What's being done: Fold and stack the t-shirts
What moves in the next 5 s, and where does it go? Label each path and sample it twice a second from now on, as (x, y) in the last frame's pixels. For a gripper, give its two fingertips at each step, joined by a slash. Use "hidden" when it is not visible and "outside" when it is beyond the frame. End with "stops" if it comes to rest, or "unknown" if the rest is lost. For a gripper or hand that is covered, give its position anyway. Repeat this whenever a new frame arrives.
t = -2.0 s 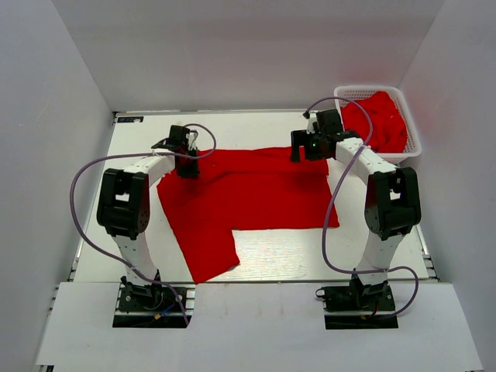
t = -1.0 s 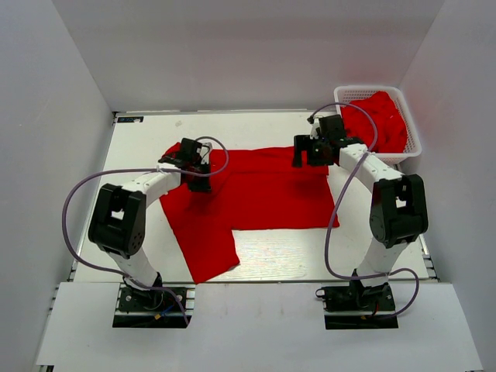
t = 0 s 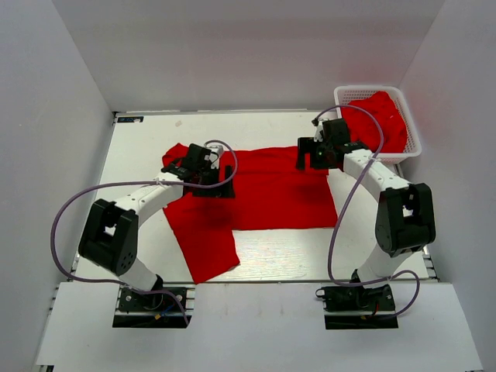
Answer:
red t-shirt: (237, 197) (237, 197) (237, 184) (236, 174) (236, 170) stops
robot's left gripper: (212, 195)/(234, 196) (199, 164)/(220, 161) (193, 157)/(214, 152) (199, 137)/(218, 134) (181, 164)/(204, 159) (178, 238)/(200, 228) (188, 247)/(199, 241) (189, 245)/(196, 241) (192, 240)/(192, 240) (194, 233)/(194, 233) (196, 218)/(196, 218)
robot's right gripper: (297, 167)/(318, 166) (295, 161)/(316, 161) (295, 153)/(315, 153) (297, 140)/(317, 140) (298, 146)/(321, 145) (314, 190)/(338, 196) (317, 191)/(340, 198) (317, 193)/(341, 200) (318, 195)/(342, 202) (315, 201)/(338, 207) (318, 201)/(330, 206)

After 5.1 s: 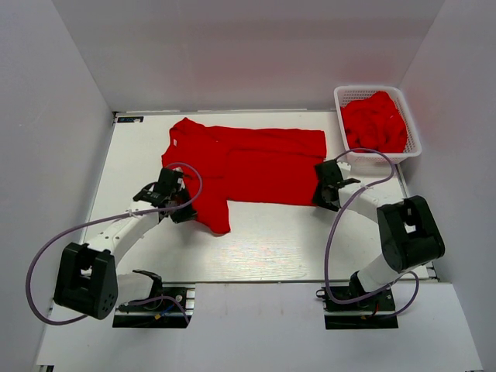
red t-shirt: (237, 168) (239, 166) (241, 162) (242, 157) (243, 154) stops
robot's left gripper: (196, 217)/(196, 217) (196, 195)/(196, 195) (193, 165)/(193, 165) (194, 136)/(194, 136) (194, 133)/(194, 133) (186, 124)/(186, 124) (188, 126)/(188, 126) (184, 128)/(185, 128) (172, 125)/(193, 124) (185, 136)/(205, 133) (188, 151)/(208, 146)
robot's right gripper: (319, 202)/(330, 206) (324, 199)/(324, 199) (322, 184)/(322, 184) (323, 172)/(323, 172) (323, 163)/(323, 163) (325, 161)/(325, 161) (323, 159)/(323, 159) (321, 161)/(321, 161) (309, 150)/(331, 152) (295, 156)/(316, 157) (282, 162)/(301, 163)

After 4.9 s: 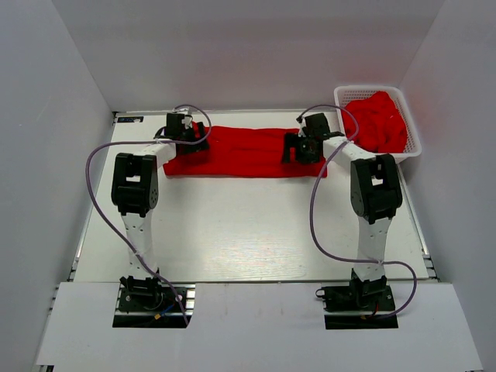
red t-shirt: (243, 151) (243, 151) (243, 151) (243, 151) (250, 162) (233, 180) stops
robot's left gripper: (189, 150)/(208, 147) (187, 150)/(206, 146) (184, 143)/(204, 138) (179, 158)/(200, 152) (187, 138)/(206, 133) (211, 122)/(228, 117) (215, 119)/(232, 114) (181, 108)/(204, 102) (184, 166)/(206, 160) (181, 166)/(203, 160) (179, 165)/(201, 159)
robot's right gripper: (282, 162)/(302, 162) (290, 150)/(310, 153) (298, 143)/(319, 144) (291, 141)/(311, 141) (292, 177)/(313, 178) (245, 243)/(258, 232) (237, 204)/(254, 190) (239, 142)/(256, 130) (238, 142)/(252, 129) (236, 139)/(248, 127) (237, 139)/(247, 129)

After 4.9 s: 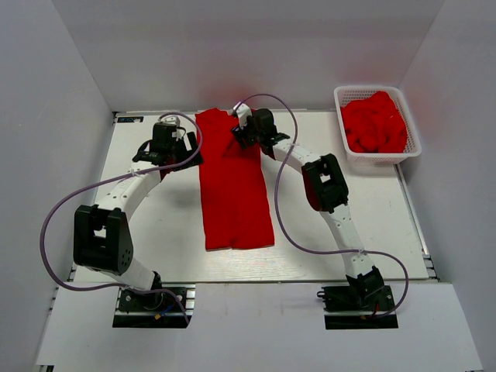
robot's right gripper: (237, 139)/(247, 129) (237, 138)/(245, 131) (240, 131)/(240, 131) (243, 134)/(243, 134) (243, 129)/(243, 129) (239, 136)/(247, 129) stops

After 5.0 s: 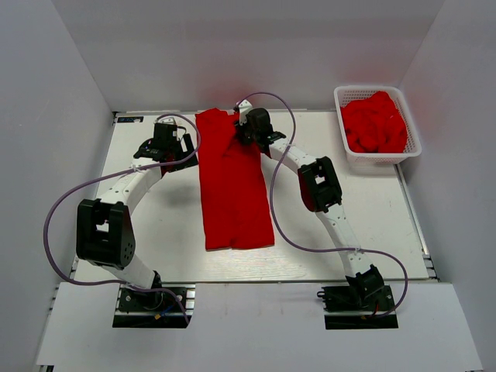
robot's left gripper: (170, 168)/(193, 162) (170, 167)/(193, 161) (170, 168)/(193, 162) (170, 168)/(193, 162) (170, 168)/(193, 162) (179, 177)/(201, 171) (190, 237)/(213, 232) (189, 250)/(213, 247) (201, 249)/(213, 248) (212, 247)/(212, 247) (216, 226)/(216, 226)
robot's right gripper: (237, 136)/(242, 134) (240, 136)/(240, 136) (241, 133)/(241, 133) (246, 137)/(246, 137) (244, 142)/(257, 135) (253, 139)/(274, 131) (265, 212)/(287, 207) (261, 233)/(284, 228) (265, 242)/(275, 240) (272, 245)/(272, 245) (269, 229)/(269, 229)

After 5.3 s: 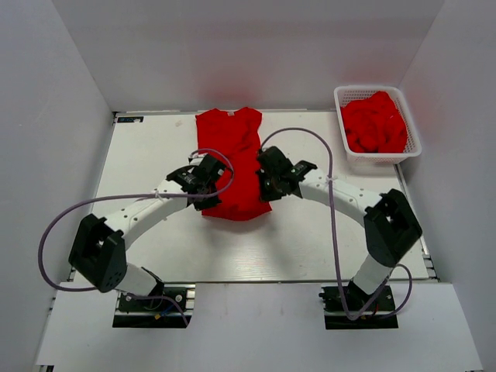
red t-shirt: (232, 166) (232, 160) (232, 154) (231, 153) (231, 152) (231, 152) (231, 152) (231, 152) (232, 156) (238, 174) (239, 183)
robot's left gripper: (211, 205)/(211, 205) (205, 178)/(205, 178) (203, 163)/(203, 163) (202, 156)/(202, 156) (189, 159)/(210, 154) (182, 163)/(205, 157) (184, 191)/(207, 185) (189, 195)/(208, 190) (206, 192)/(207, 191) (208, 210)/(208, 210) (206, 205)/(206, 205)
robot's right gripper: (262, 199)/(262, 199) (261, 166)/(261, 166) (262, 155)/(262, 155) (263, 152)/(263, 152) (256, 150)/(265, 148) (257, 153)/(277, 148) (261, 180)/(282, 178) (256, 184)/(275, 184) (264, 186)/(264, 186) (274, 204)/(274, 204) (281, 203)/(281, 203)

